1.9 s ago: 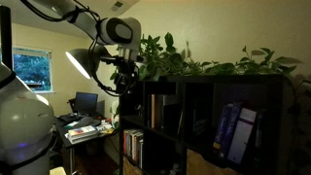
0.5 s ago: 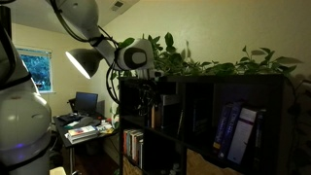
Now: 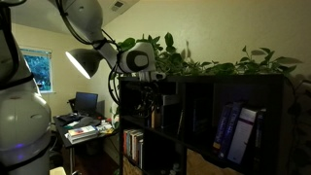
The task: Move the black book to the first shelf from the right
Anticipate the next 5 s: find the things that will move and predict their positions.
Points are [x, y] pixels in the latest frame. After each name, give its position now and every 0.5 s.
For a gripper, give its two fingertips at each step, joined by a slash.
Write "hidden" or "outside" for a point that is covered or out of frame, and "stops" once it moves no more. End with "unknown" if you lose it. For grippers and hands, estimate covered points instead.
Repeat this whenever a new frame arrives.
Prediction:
gripper: [159, 113]/[149, 109] [160, 113]/[150, 110] [168, 120]/[157, 116] [169, 122]/[159, 118] [170, 125]/[160, 120] [175, 126]/[166, 121] [179, 127]/[169, 122] [180, 127]/[171, 122] stops

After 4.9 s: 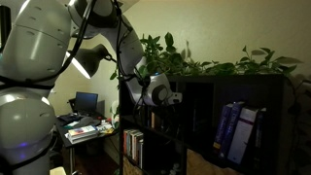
black book: [183, 122] [183, 122] [183, 122] [183, 122] [183, 121] [182, 119] [179, 119] [175, 119] [174, 119] [174, 120] [177, 121]
gripper: [181, 127]/[172, 122] [181, 128]/[173, 122] [181, 131]/[174, 127] [181, 132]/[178, 131] [181, 132]/[179, 132] [180, 130]/[179, 130] [177, 128]/[176, 127] [168, 132]/[166, 130] [167, 131]/[165, 130] [167, 133]/[165, 132] [167, 137]/[165, 136]

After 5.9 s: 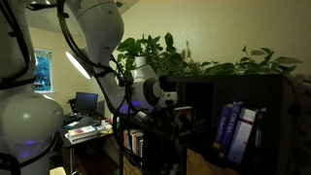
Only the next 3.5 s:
black book: [183, 122] [186, 125] [190, 128] [197, 129] [204, 129] [208, 130] [210, 131] [212, 132]
gripper: [175, 137]/[173, 136] [182, 137]/[180, 136] [185, 142]/[182, 141] [193, 142]/[190, 141] [202, 141]/[199, 140] [209, 142]/[205, 141] [211, 146]/[200, 142] [205, 150]/[190, 140]

